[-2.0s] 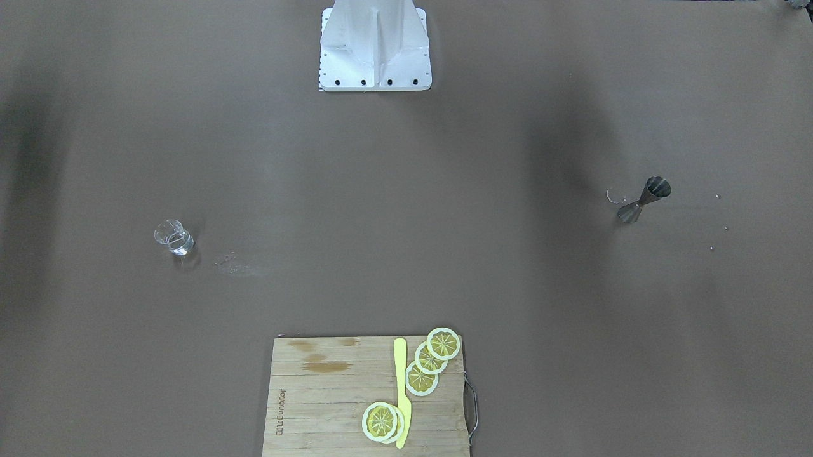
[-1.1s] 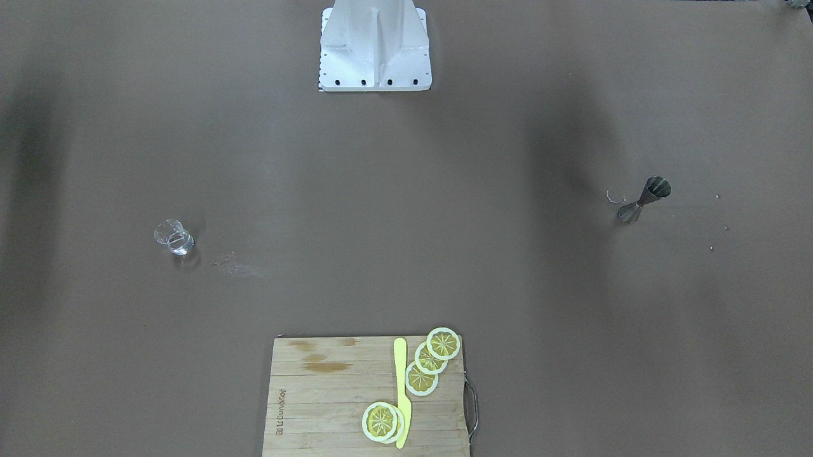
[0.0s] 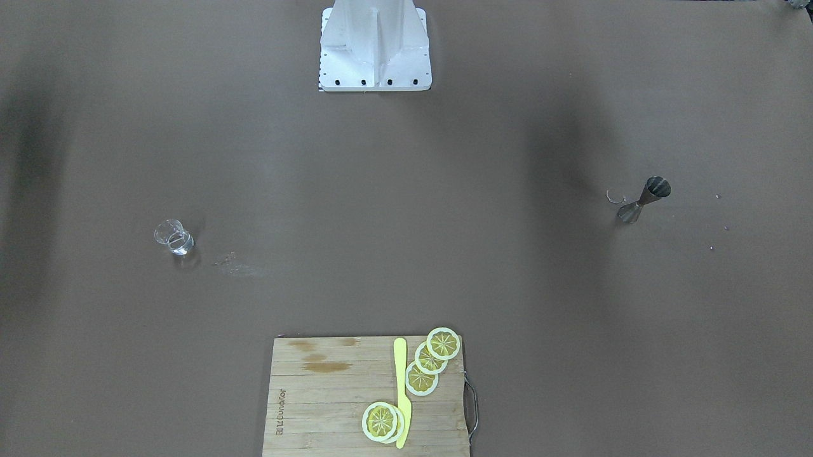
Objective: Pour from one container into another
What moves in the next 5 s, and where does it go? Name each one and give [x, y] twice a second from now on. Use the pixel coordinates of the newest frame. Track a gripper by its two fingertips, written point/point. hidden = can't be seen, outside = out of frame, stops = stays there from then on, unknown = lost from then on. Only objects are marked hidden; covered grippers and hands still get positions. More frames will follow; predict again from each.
robot's left gripper: outside outside outside outside outside/[802, 132] outside/[769, 142] [801, 144]/[749, 141] [784, 149]/[733, 149] [766, 161]/[717, 162] [749, 164]/[702, 164] [722, 171]/[675, 171]

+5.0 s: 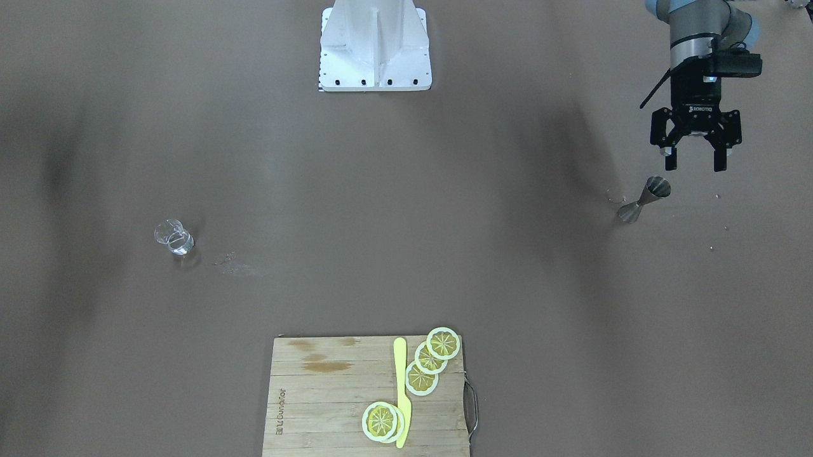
robot's left gripper: [720, 172]/[674, 171] [709, 176]/[664, 176] [697, 178]/[653, 178] [686, 183]/[643, 183] [683, 188]/[640, 188] [677, 195]/[635, 195] [672, 198]/[630, 199] [670, 201]/[629, 202] [665, 204]/[625, 204] stops
robot's right gripper: outside [30, 190]/outside [58, 190]/[5, 223] [93, 194]/[45, 229] [140, 206]/[103, 242] [173, 215]/[140, 252] [181, 216]/[150, 253] [183, 220]/[153, 258] [188, 227]/[158, 266] stops

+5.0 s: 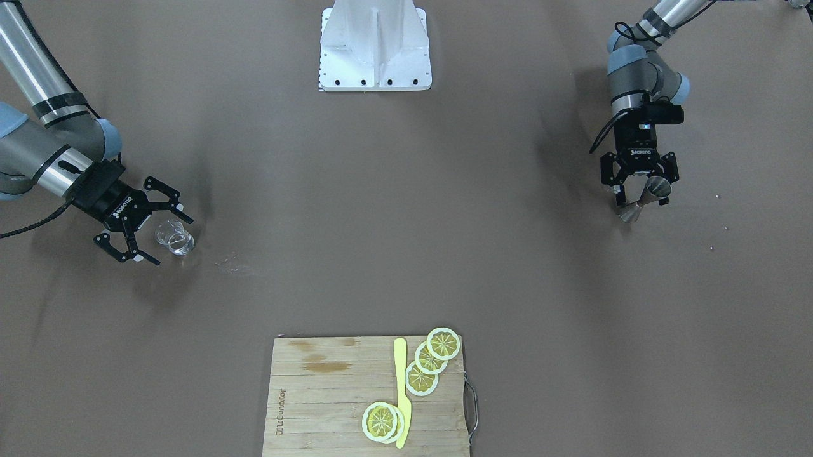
small clear glass cup: [175, 237] [175, 237] [175, 237] [175, 237] [176, 237] [177, 237] [185, 240] [204, 246] [223, 253] [225, 252] [213, 249]
steel double-cone jigger: [643, 201] [643, 201] [643, 201] [643, 200] [644, 197] [645, 194] [641, 192] [631, 194] [621, 195] [607, 206] [573, 227]
robot's left gripper: [662, 205]/[623, 206] [660, 206]/[624, 207] [660, 206]/[623, 207] [649, 210]/[636, 210] [648, 210]/[638, 210] [649, 207]/[639, 207] [641, 203]/[631, 203] [629, 195]/[618, 194] [624, 205]/[612, 204] [612, 224]/[598, 224] [588, 253]/[574, 254]
robot's right gripper: [191, 225]/[161, 263] [192, 229]/[159, 266] [202, 225]/[171, 261] [196, 224]/[166, 257] [193, 227]/[168, 255] [192, 231]/[174, 252] [195, 230]/[178, 251] [219, 230]/[202, 254] [243, 247]/[228, 273] [243, 243]/[230, 271] [231, 239]/[217, 268]

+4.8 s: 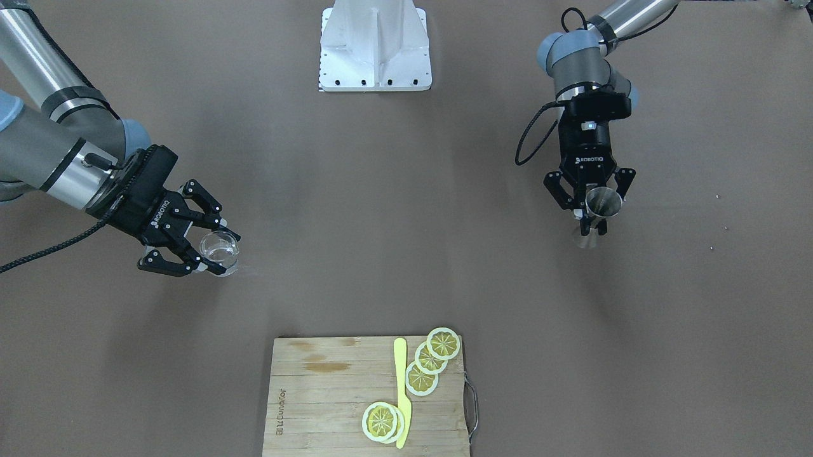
small clear glass cup: [220, 251] [205, 246] [190, 241] [183, 229] [178, 214] [164, 211] [147, 212] [138, 212] [145, 210] [159, 210] [179, 211]
steel double-cone jigger: [597, 215] [548, 240] [499, 266] [440, 276] [377, 281] [344, 276] [318, 268] [300, 263] stops
robot's left gripper: [602, 235]/[588, 235] [566, 272]/[552, 273] [516, 291]/[502, 292] [456, 298]/[443, 299] [394, 303]/[381, 304] [331, 288]/[320, 288] [315, 283]/[304, 283] stops
robot's right gripper: [237, 243]/[225, 271] [223, 232]/[209, 261] [207, 233]/[192, 263] [210, 228]/[194, 258] [200, 207]/[180, 236] [200, 199]/[175, 226] [191, 199]/[164, 227] [158, 209]/[130, 239] [163, 207]/[137, 238] [179, 206]/[155, 236] [197, 203]/[173, 235]

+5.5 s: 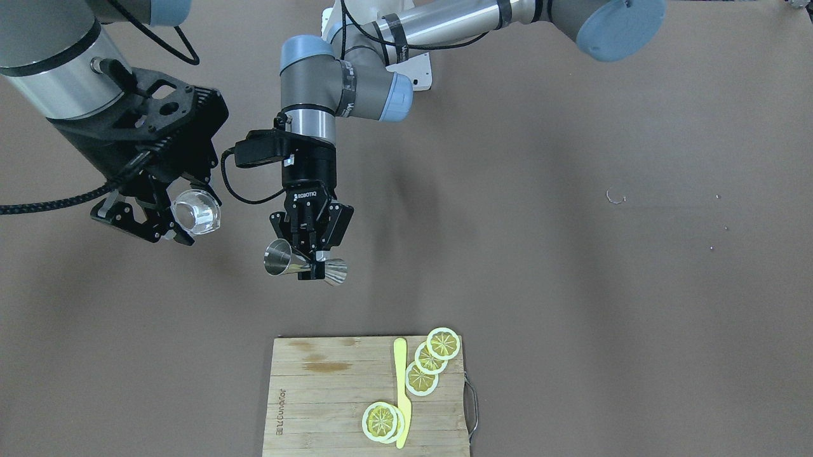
small clear glass cup: [197, 212] [209, 221] [221, 230] [232, 233] [241, 229] [245, 227] [249, 225] [253, 226] [257, 227] [261, 229] [264, 231]
steel double-cone jigger: [304, 263] [304, 262] [304, 262] [304, 261] [306, 260] [308, 261] [311, 261] [314, 261] stops
robot's left gripper: [318, 281]/[307, 282] [318, 281]/[307, 282] [318, 281]/[307, 281] [318, 280]/[307, 280] [320, 280]/[309, 280] [324, 280]/[313, 281] [325, 280]/[314, 281] [329, 280]/[319, 281] stops
robot's right gripper: [216, 210]/[192, 243] [231, 225]/[207, 259] [240, 232]/[217, 265] [244, 230]/[223, 263] [250, 226]/[232, 259] [255, 226]/[239, 259] [257, 220]/[242, 254] [256, 221]/[242, 255] [258, 224]/[245, 257] [264, 225]/[251, 258] [267, 229]/[254, 263]

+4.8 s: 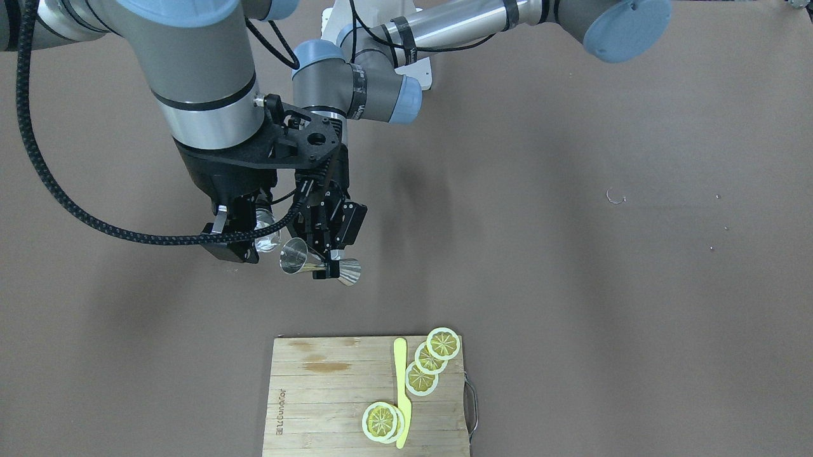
small clear glass cup: [263, 230] [265, 233] [251, 233] [235, 233] [207, 233] [158, 236] [115, 237] [82, 236] [55, 240] [35, 249] [15, 258]
steel double-cone jigger: [319, 261] [321, 260] [322, 260] [322, 260] [324, 260] [329, 259] [336, 259] [347, 258] [361, 258] [377, 260] [394, 261]
robot's left gripper: [333, 280]/[322, 281] [337, 279]/[326, 280] [337, 279]/[326, 280] [337, 279]/[326, 280] [337, 279]/[326, 280] [338, 279]/[327, 280] [354, 276]/[343, 277] [367, 276]/[356, 277] [369, 276]/[358, 277] [383, 277]/[372, 278] [408, 279]/[396, 281]
robot's right gripper: [266, 227]/[253, 261] [267, 229]/[255, 263] [268, 229]/[256, 262] [259, 226]/[247, 259] [222, 229]/[206, 263] [174, 232]/[151, 265] [137, 233]/[110, 263] [108, 228]/[80, 255] [76, 238]/[46, 263] [54, 242]/[24, 266] [32, 253]/[1, 275]

